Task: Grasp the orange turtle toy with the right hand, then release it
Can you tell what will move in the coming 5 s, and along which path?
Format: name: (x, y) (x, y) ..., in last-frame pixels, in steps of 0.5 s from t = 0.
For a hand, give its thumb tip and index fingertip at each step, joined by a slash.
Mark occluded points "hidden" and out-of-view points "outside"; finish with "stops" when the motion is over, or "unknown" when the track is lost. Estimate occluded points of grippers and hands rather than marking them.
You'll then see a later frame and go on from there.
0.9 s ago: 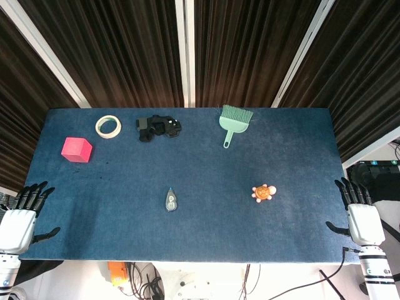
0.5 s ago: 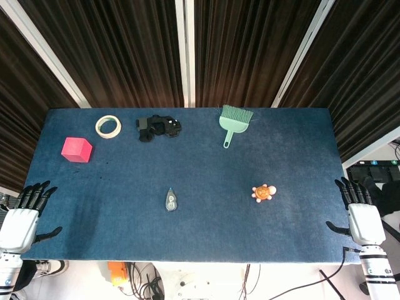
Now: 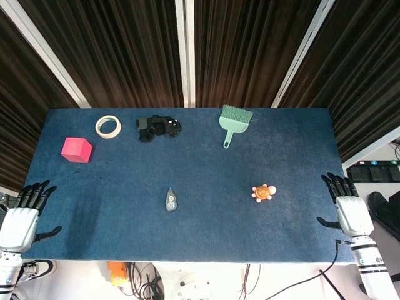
left hand: (61, 227)/(56, 186) (59, 231)/(53, 190) (57, 232)/(51, 191) stops
right hand: (317, 217)/(321, 176) (288, 205)/(281, 165) (270, 200)/(259, 163) (266, 199)/(256, 173) (263, 196)/(255, 178) (261, 196)/(255, 180) (260, 196)/(254, 181) (262, 200)/(253, 180) (262, 201)/(255, 183) (263, 200)/(257, 183) (264, 200)/(256, 180)

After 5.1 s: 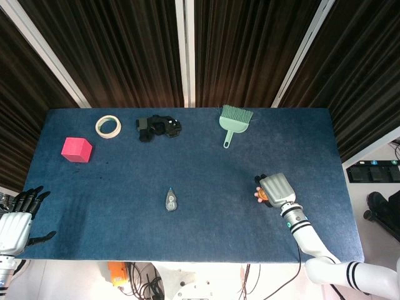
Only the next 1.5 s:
right hand: (264, 201)/(256, 179) (262, 197)/(255, 181) (265, 197)/(255, 170) (287, 203)/(281, 167)

